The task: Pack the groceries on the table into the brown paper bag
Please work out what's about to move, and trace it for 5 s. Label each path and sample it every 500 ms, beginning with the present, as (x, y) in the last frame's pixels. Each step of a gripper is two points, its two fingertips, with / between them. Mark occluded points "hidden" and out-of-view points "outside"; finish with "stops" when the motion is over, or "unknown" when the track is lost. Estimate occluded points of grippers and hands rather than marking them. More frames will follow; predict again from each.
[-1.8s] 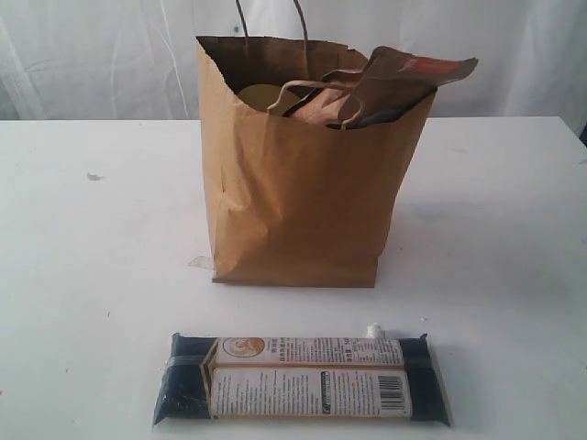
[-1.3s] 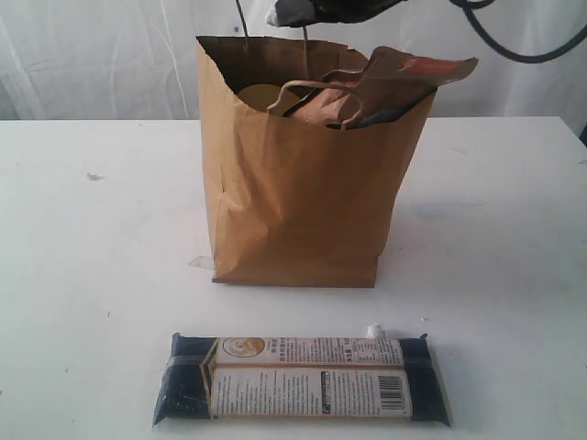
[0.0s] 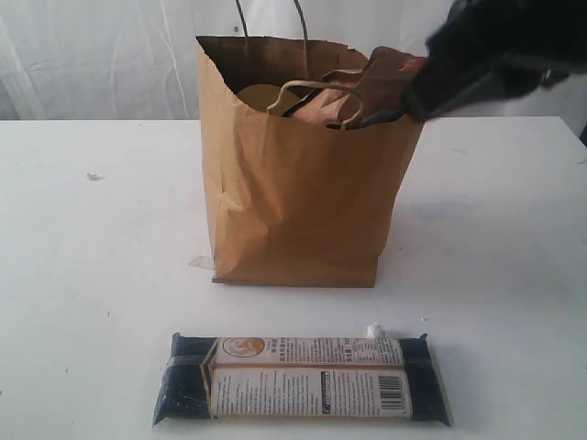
small white lump: (374, 332) (374, 332) (374, 332) hidden (371, 333) hidden hidden hidden hidden hidden (329, 26)
robot's right gripper: (407, 109)/(427, 100) (398, 296)/(414, 284) (376, 313)/(400, 294) (367, 332)/(391, 316) (361, 329)/(386, 314) (363, 332)/(380, 323) (368, 328)/(378, 323) (394, 334)/(405, 329) (474, 389)/(484, 380) (429, 179)/(441, 177) (300, 12)/(310, 12)

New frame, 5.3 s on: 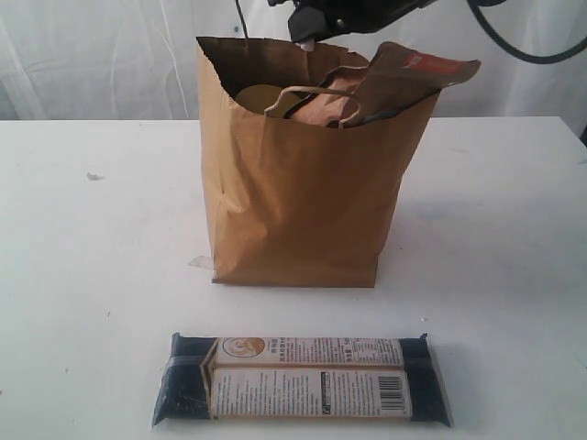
robot's right gripper: (293, 32)/(303, 32) (283, 39)/(312, 38) outside outside outside (494, 325)/(494, 325) (370, 343)/(370, 343) (232, 388)/(232, 387) (186, 432)/(208, 306) (124, 407)/(166, 283) outside/(237, 343)

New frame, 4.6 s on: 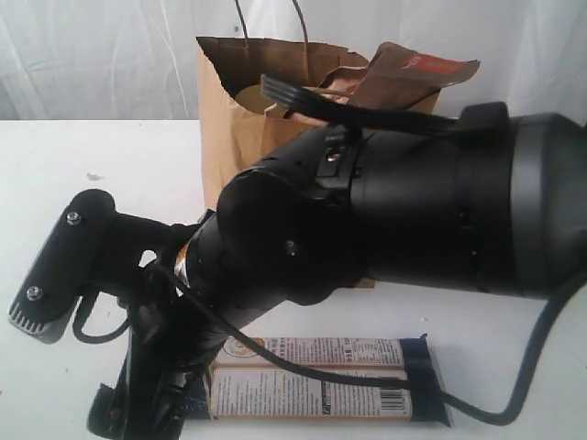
robot's right gripper: (114, 415)/(164, 292) outside/(238, 344) outside/(238, 346) outside/(271, 334) (225, 411)/(230, 307) (235, 431)/(237, 331) (229, 433)/(233, 335) (206, 431)/(218, 332) (206, 431)/(219, 333) (217, 435)/(230, 355) (219, 414)/(226, 371)

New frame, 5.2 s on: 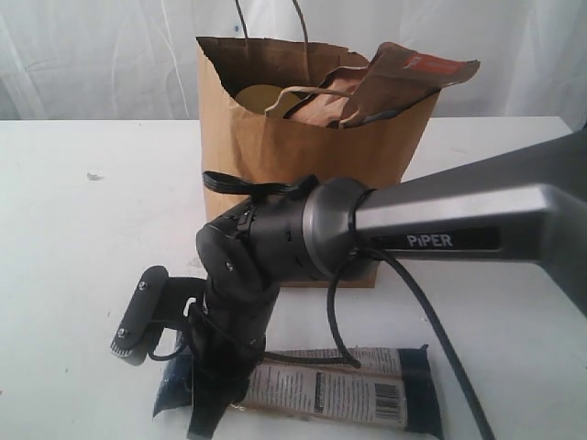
dark blue spaghetti packet: (299, 382) (237, 337) (229, 313) (221, 289) (163, 174) (160, 31) (268, 22) (293, 28) (305, 37) (318, 45) (322, 49)
robot's right gripper: (211, 406)/(223, 365) (161, 316)/(186, 283) (177, 250)/(212, 216) (231, 290)/(267, 251) (138, 43)/(195, 38) outside outside outside outside outside outside

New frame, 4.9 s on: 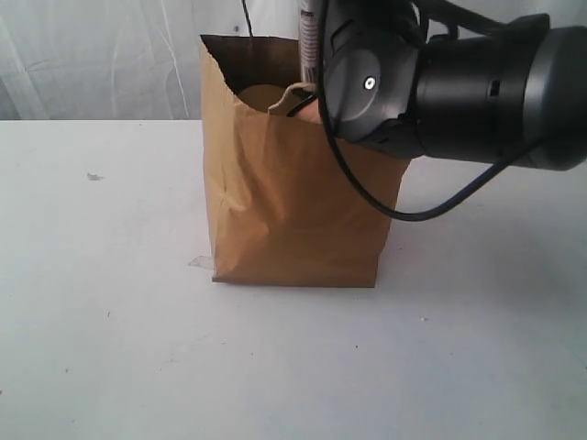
dark blue spaghetti packet: (323, 48) (316, 53) (312, 55) (306, 59) (291, 59) (262, 52) (227, 42) (236, 45) (226, 64) (230, 84) (234, 98)

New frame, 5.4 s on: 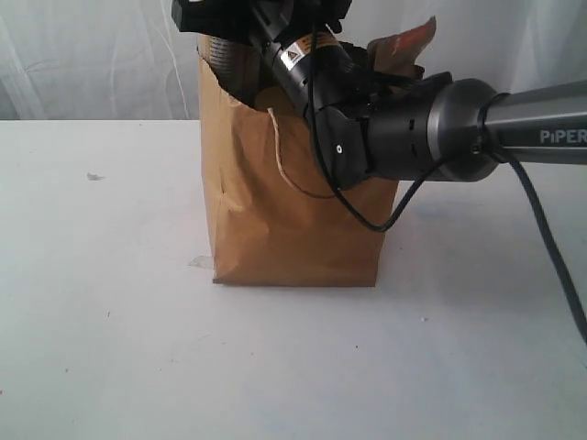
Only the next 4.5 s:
dark blue spaghetti packet: (237, 93) (237, 81) (237, 122) (237, 133) stops

